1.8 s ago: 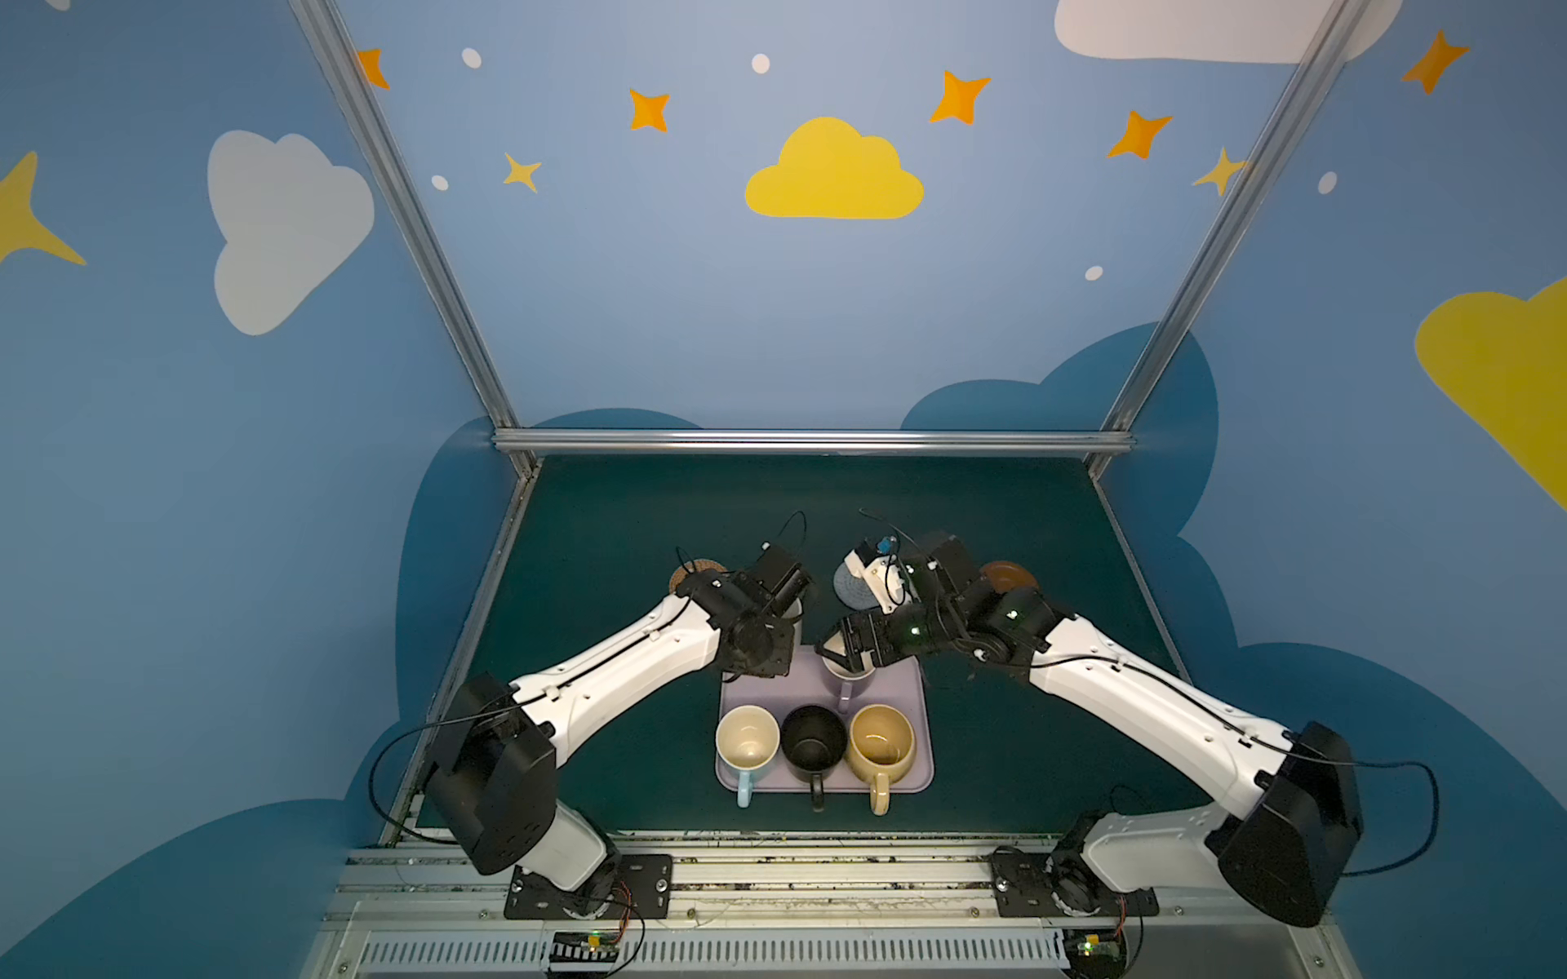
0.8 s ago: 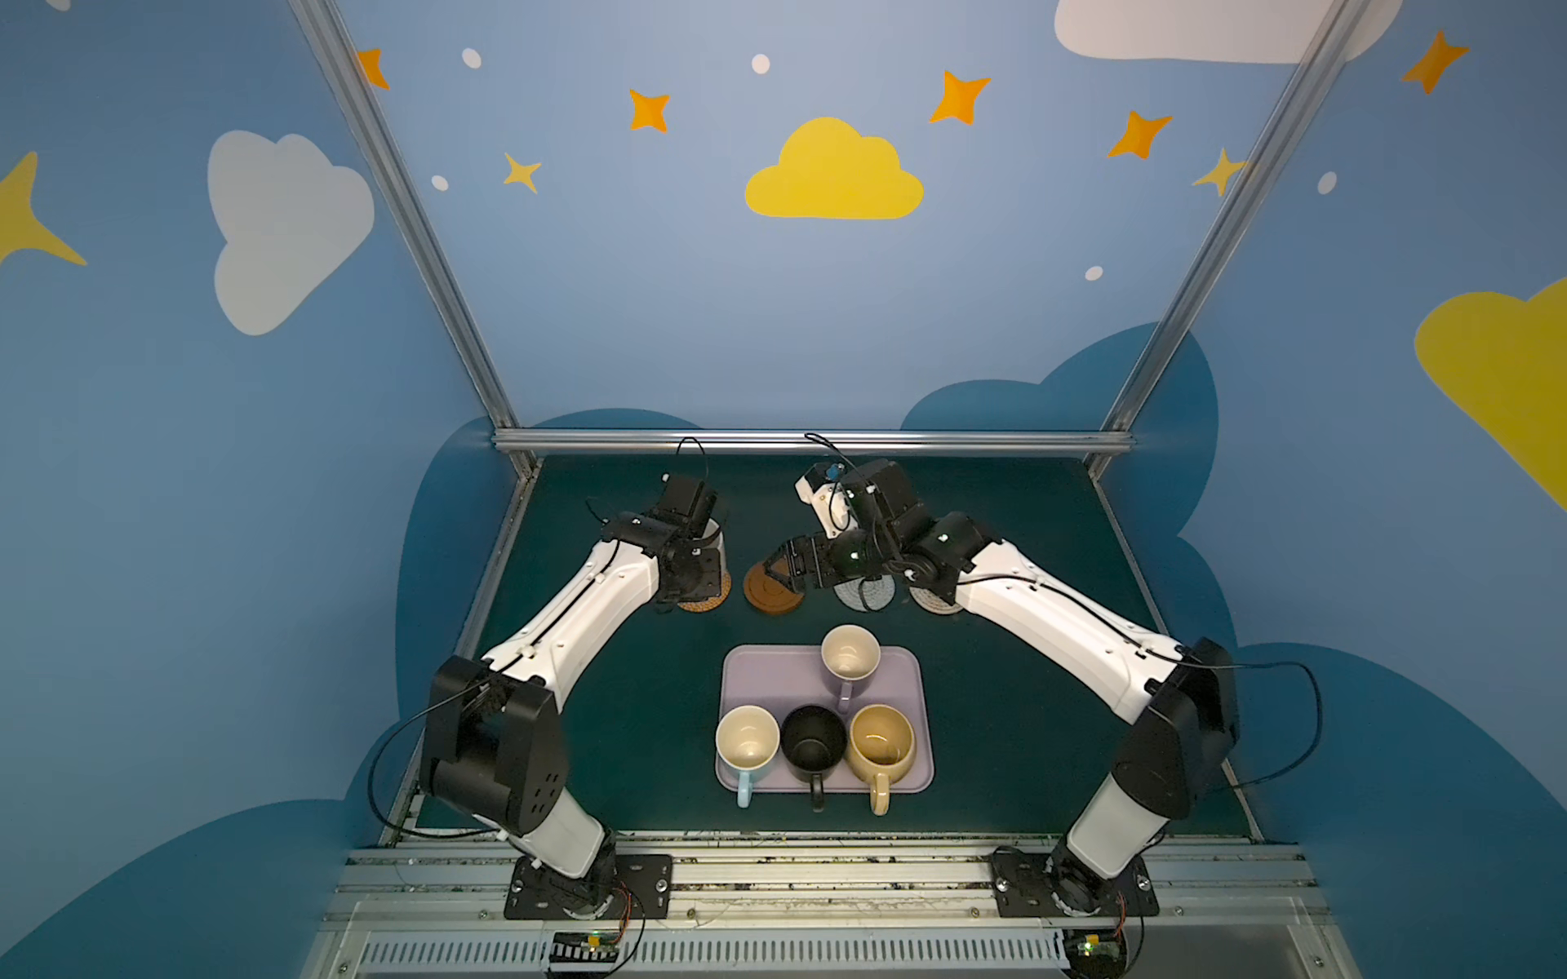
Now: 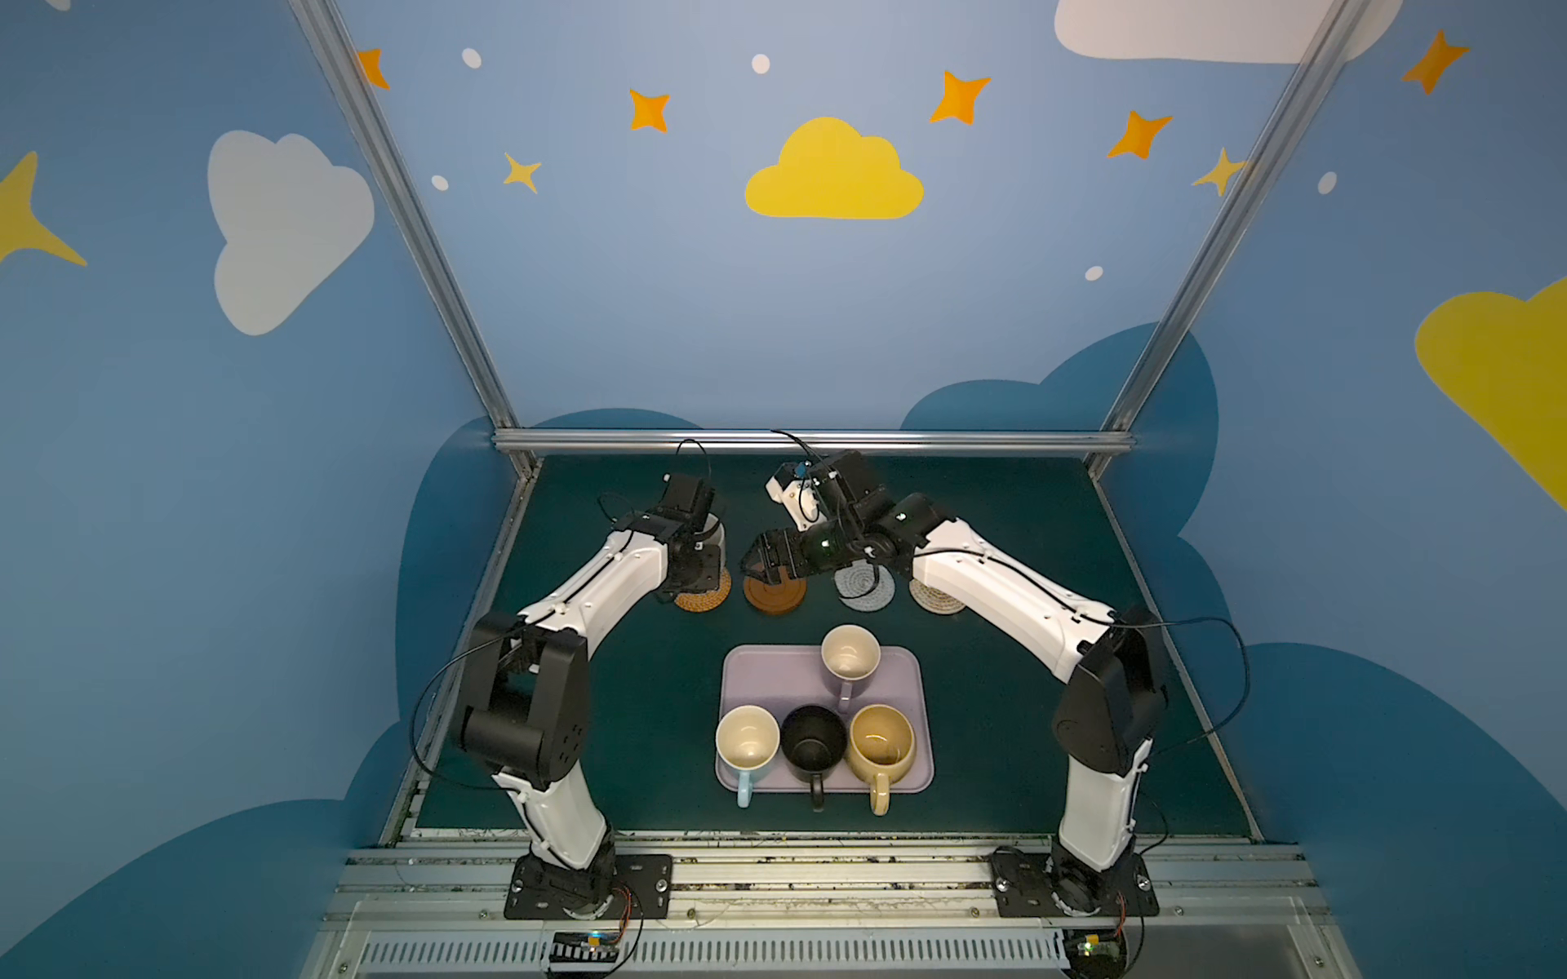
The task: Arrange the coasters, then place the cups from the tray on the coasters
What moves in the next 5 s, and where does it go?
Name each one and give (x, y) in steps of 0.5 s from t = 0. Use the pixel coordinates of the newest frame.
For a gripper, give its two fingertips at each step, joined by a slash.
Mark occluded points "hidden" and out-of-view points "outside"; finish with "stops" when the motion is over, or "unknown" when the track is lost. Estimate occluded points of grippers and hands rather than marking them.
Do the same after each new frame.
robot's left gripper: (689, 578)/(699, 578) (686, 588)/(696, 588) (687, 596)/(696, 596) (687, 596)/(696, 596) (687, 594)/(700, 593) (666, 592)/(717, 591) (654, 576)/(715, 570) (676, 562)/(738, 557) (737, 593)/(795, 596) (745, 632)/(802, 634) (747, 636)/(803, 637)
robot's right gripper: (737, 570)/(780, 562) (739, 574)/(782, 567) (739, 574)/(782, 568) (740, 576)/(783, 570) (741, 578)/(783, 572) (743, 579)/(787, 572) (766, 589)/(814, 581) (818, 619)/(871, 606) (838, 668)/(894, 659) (825, 682)/(878, 676) (829, 688)/(872, 683)

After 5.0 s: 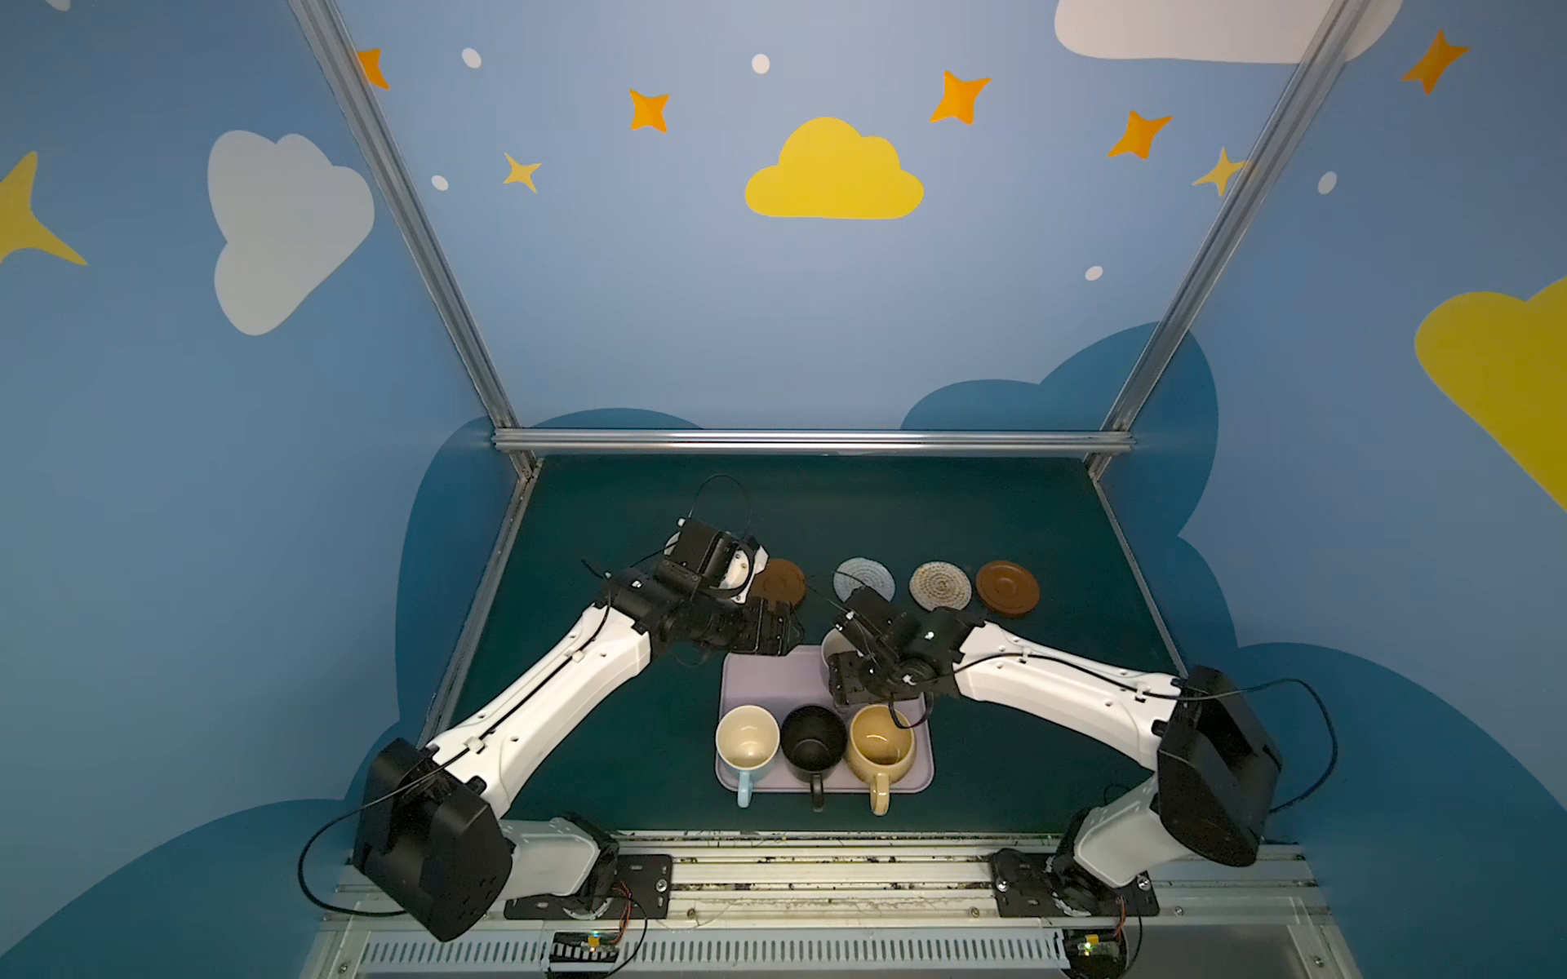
purple mug: (850, 661) (850, 661) (850, 661) (850, 658) (835, 629) (820, 599) (805, 574) (792, 567) (779, 560) stops
robot's left gripper: (747, 636)/(803, 637) (754, 636)/(809, 638) (757, 641)/(811, 642) (758, 641)/(813, 642) (761, 638)/(814, 637) (749, 611)/(799, 600) (718, 582)/(766, 563) (704, 579)/(752, 557) (701, 593)/(748, 570) stops
robot's right gripper: (829, 688)/(872, 683) (833, 689)/(867, 686) (841, 691)/(863, 689) (851, 691)/(859, 690) (851, 689)/(859, 688) (840, 652)/(848, 651) (810, 602)/(817, 601) (788, 579)/(796, 579) (777, 587)/(784, 587) (773, 593)/(781, 594) (770, 599)/(777, 599)

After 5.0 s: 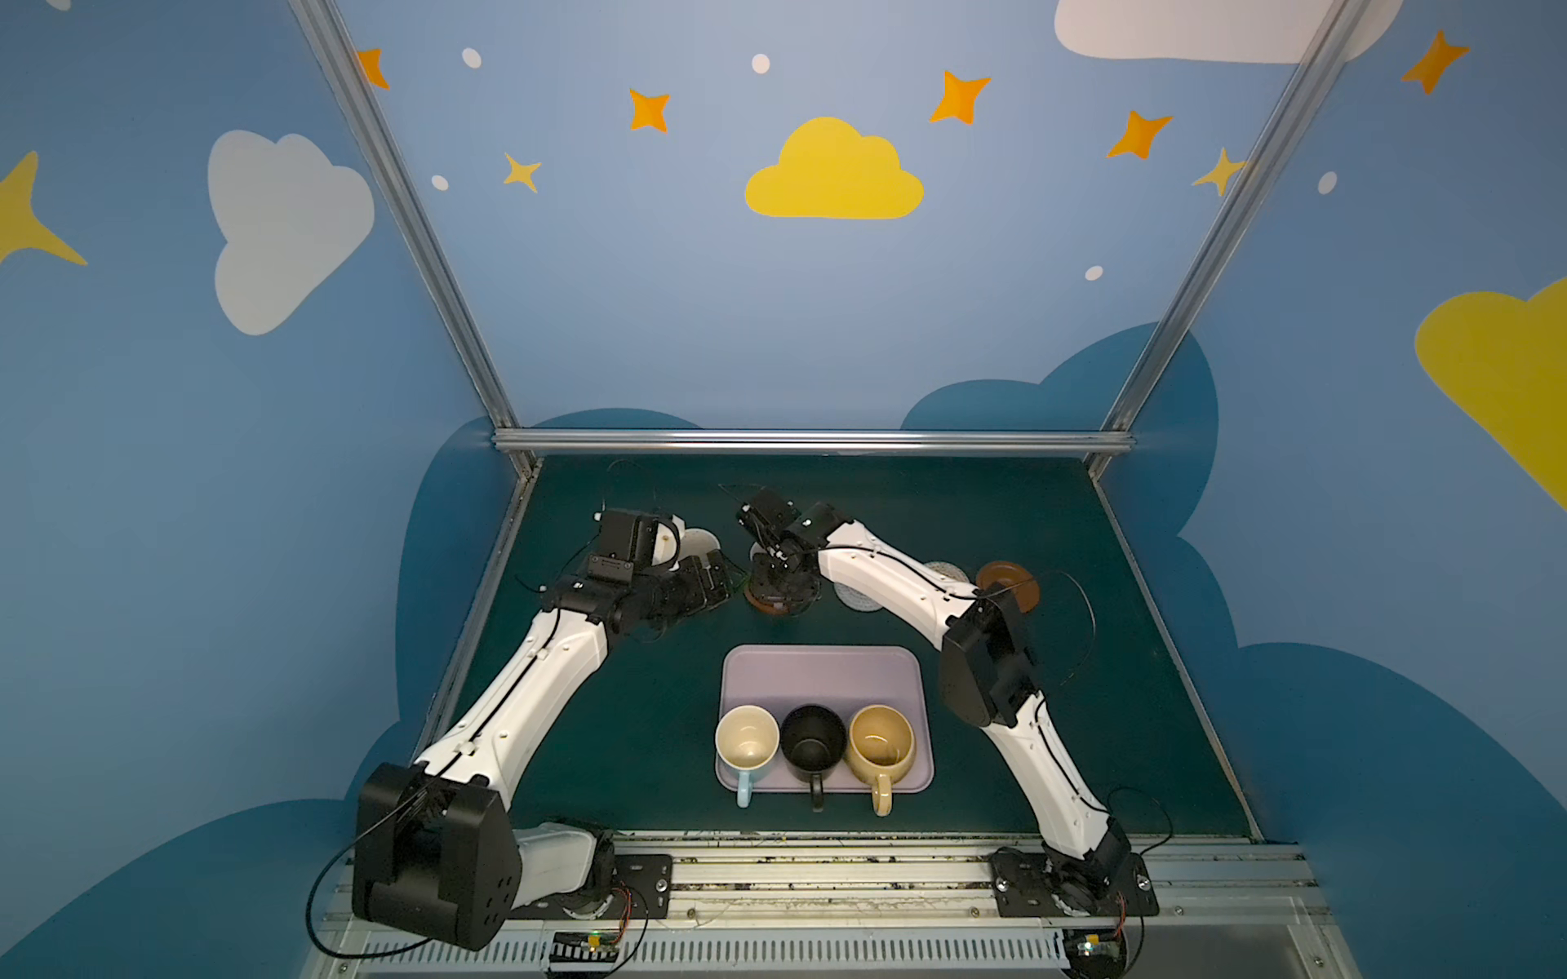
robot's left gripper: (698, 602)/(746, 578) (698, 605)/(746, 581) (697, 608)/(744, 585) (686, 617)/(738, 598) (704, 674)/(764, 670) (710, 736)/(776, 746) (697, 767)/(765, 784) (717, 777)/(758, 785) (728, 779)/(748, 783) (731, 776)/(740, 778) (730, 773)/(738, 775)
robot's right gripper: (770, 599)/(777, 599) (764, 600)/(774, 601) (756, 600)/(778, 602) (755, 598)/(795, 601) (785, 578)/(840, 574) (811, 579)/(867, 571) (820, 572)/(875, 569) (816, 578)/(871, 576) (816, 582)/(870, 581) stops

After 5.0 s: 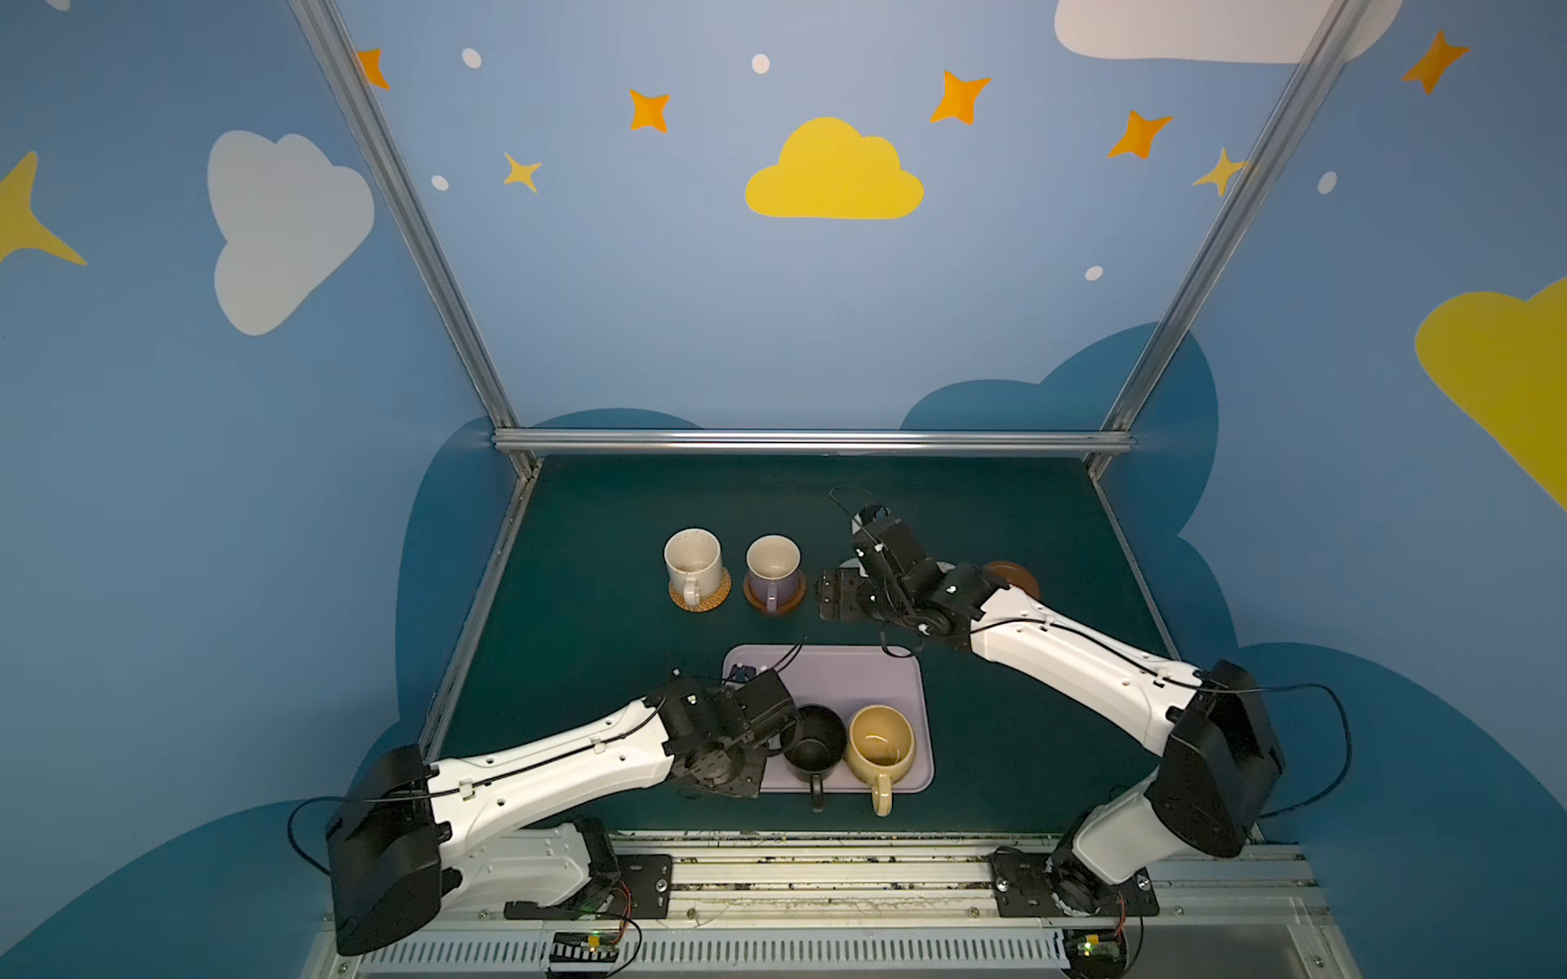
light blue mug: (747, 746) (748, 722) (748, 698) (749, 673) (766, 627) (793, 583) (825, 558) (846, 551) (862, 550) stops
robot's left gripper: (730, 773)/(738, 775) (724, 766)/(732, 768) (724, 746)/(732, 748) (728, 706)/(737, 708) (750, 658)/(758, 660) (779, 612)/(787, 615) (807, 597)/(815, 600) (827, 589)/(835, 591) (842, 576)/(849, 578) (854, 582)/(861, 583) (854, 586)/(861, 587)
robot's right gripper: (814, 589)/(867, 589) (812, 589)/(864, 588) (787, 622)/(824, 613) (785, 634)/(821, 624) (810, 600)/(854, 593) (851, 582)/(899, 583) (875, 575)/(924, 577) (888, 577)/(937, 579) (897, 577)/(945, 580) stops

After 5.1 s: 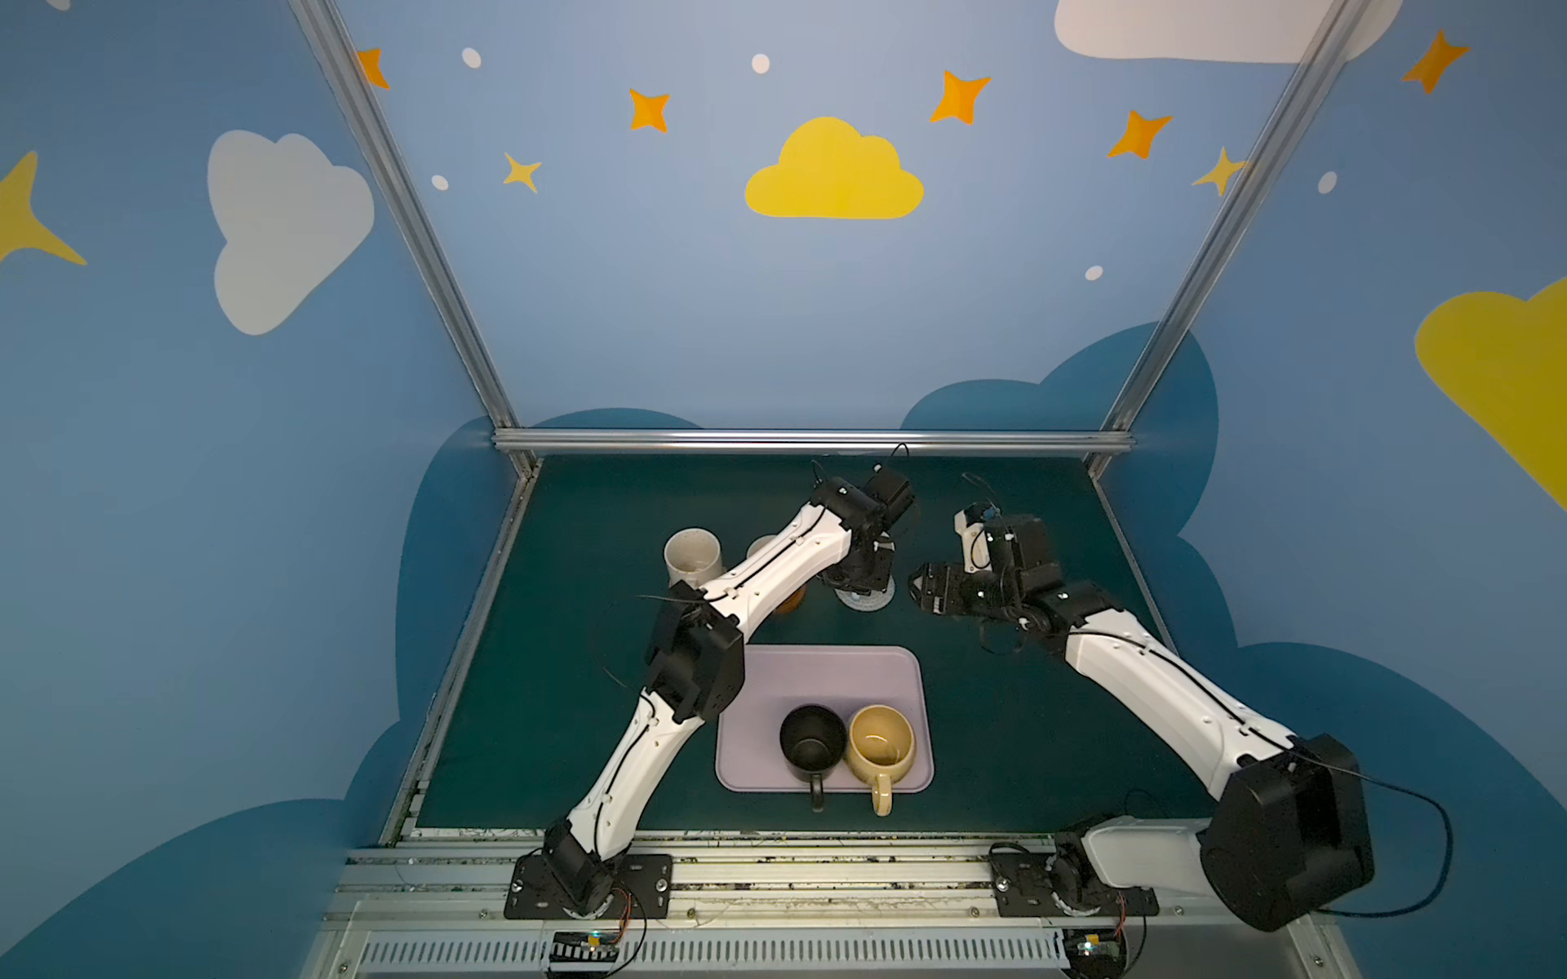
robot's left gripper: (854, 586)/(861, 587) (856, 589)/(863, 590) (849, 590)/(870, 595) (834, 579)/(885, 590) (812, 562)/(875, 568) (762, 605)/(820, 602) (745, 664)/(802, 658) (714, 697)/(772, 687) (708, 710)/(761, 698) (703, 724)/(753, 710) (704, 726)/(752, 709)
robot's right gripper: (908, 580)/(955, 584) (908, 582)/(955, 587) (909, 584)/(956, 588) (912, 591)/(959, 594) (862, 653)/(910, 637) (818, 746)/(858, 705) (810, 793)/(840, 757) (802, 799)/(830, 768) (796, 807)/(827, 772) (799, 792)/(829, 765) (805, 773)/(826, 756)

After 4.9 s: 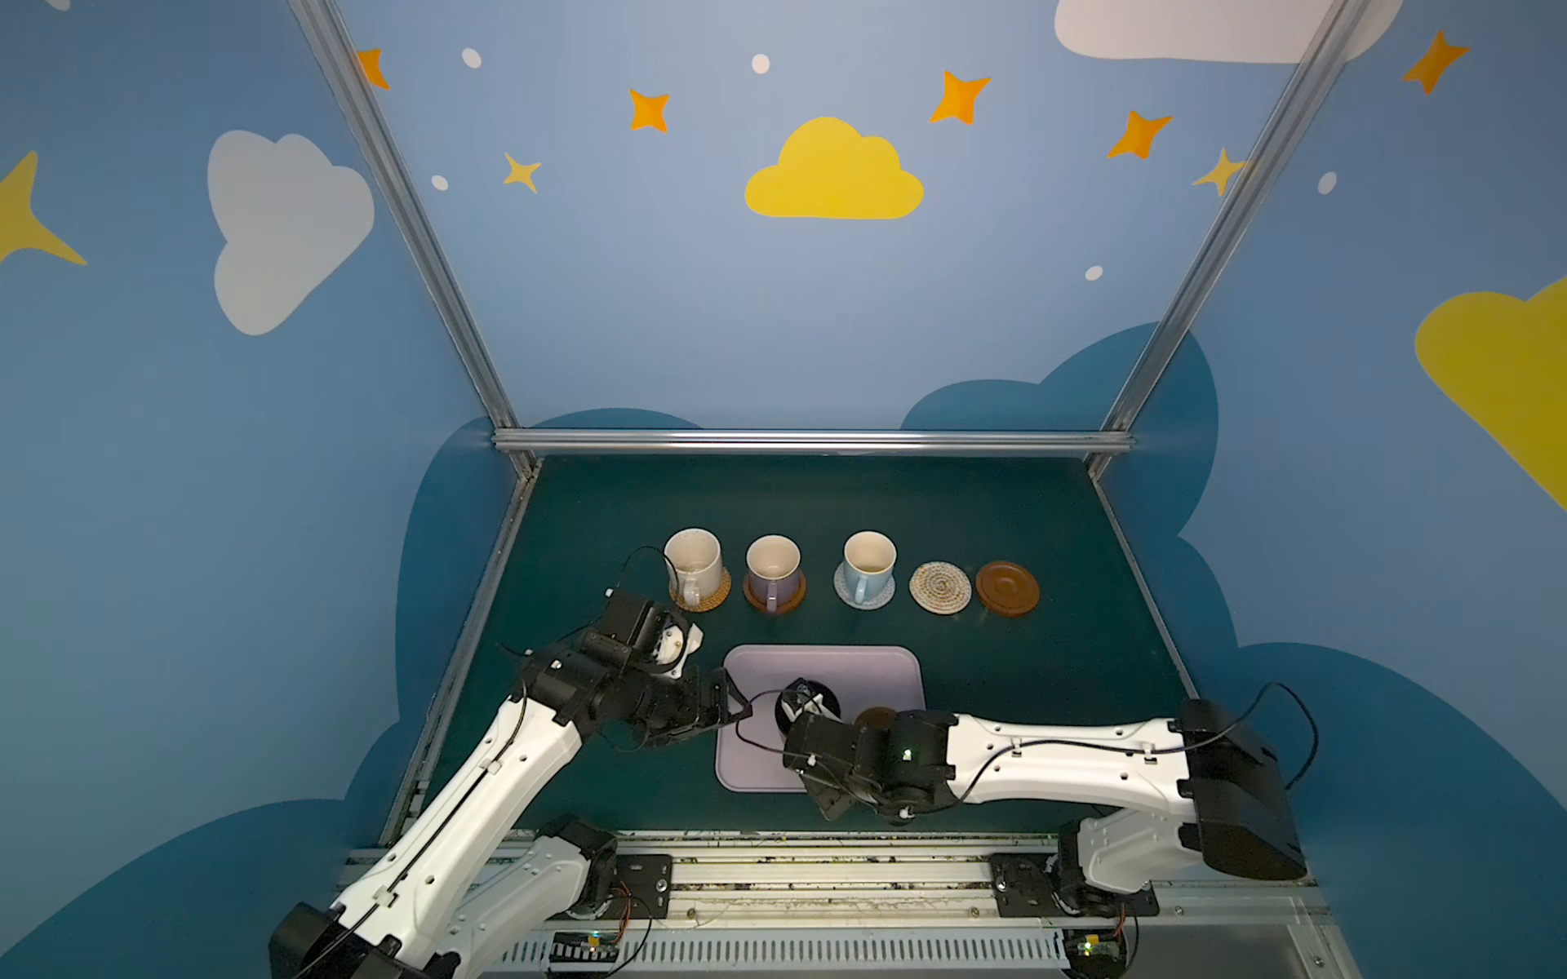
black mug: (808, 717) (803, 707) (793, 707) (827, 667) (861, 627) (904, 586) (943, 571) (968, 558) (952, 549) stops
robot's left gripper: (700, 729)/(750, 713) (709, 724)/(755, 706) (709, 712)/(756, 695) (714, 684)/(760, 667) (730, 650)/(776, 635) (776, 604)/(822, 596) (812, 566)/(860, 560) (834, 554)/(882, 549) (846, 559)/(896, 557) stops
robot's right gripper: (805, 774)/(827, 756) (799, 756)/(820, 741) (803, 745)/(810, 740) (803, 725)/(811, 720) (832, 675)/(840, 671) (909, 625)/(917, 622) (970, 594)/(978, 594) (959, 593)/(967, 593) (946, 575)/(953, 575) (945, 586)/(952, 586) (925, 586)/(968, 587)

